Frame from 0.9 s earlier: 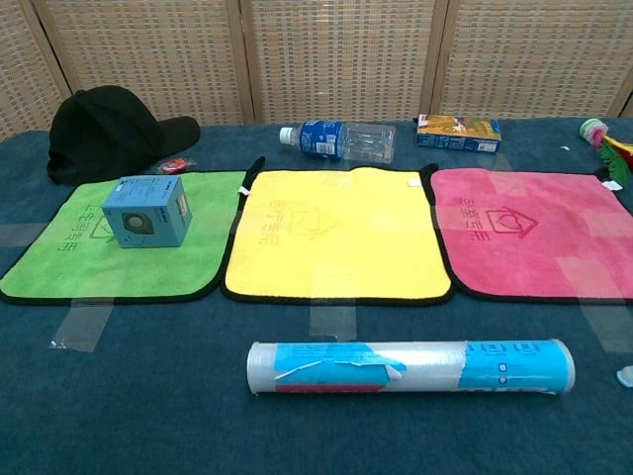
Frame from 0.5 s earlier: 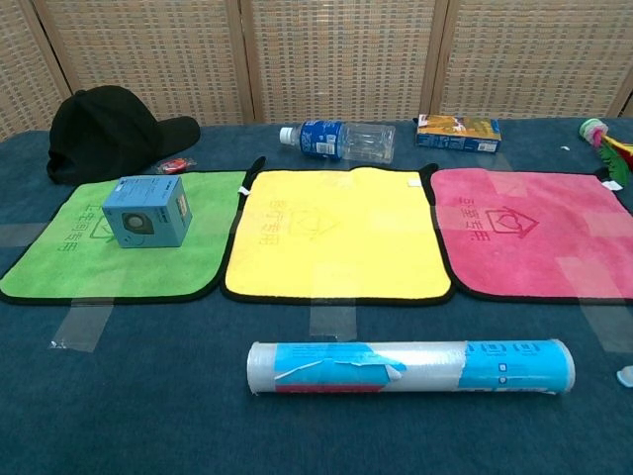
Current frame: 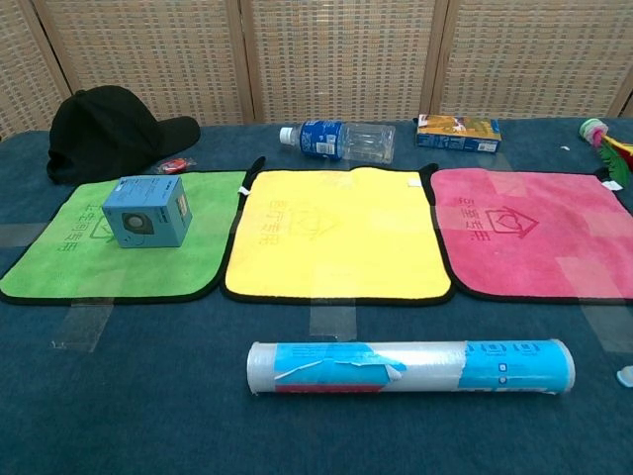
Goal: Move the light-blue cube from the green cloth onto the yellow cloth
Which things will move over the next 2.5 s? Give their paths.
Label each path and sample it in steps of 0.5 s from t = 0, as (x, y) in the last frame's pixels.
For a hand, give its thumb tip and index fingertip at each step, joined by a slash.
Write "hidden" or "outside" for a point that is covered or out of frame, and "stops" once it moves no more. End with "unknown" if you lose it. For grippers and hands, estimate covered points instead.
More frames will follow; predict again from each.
light-blue cube box: (148, 212) (148, 212) (191, 212) (243, 212) (305, 214) (323, 218)
five-fingered robot hand: outside (73, 192)/(100, 153) (152, 187)/(173, 150) (233, 181)/(247, 145) (301, 182)/(310, 148) (298, 150)/(307, 112)

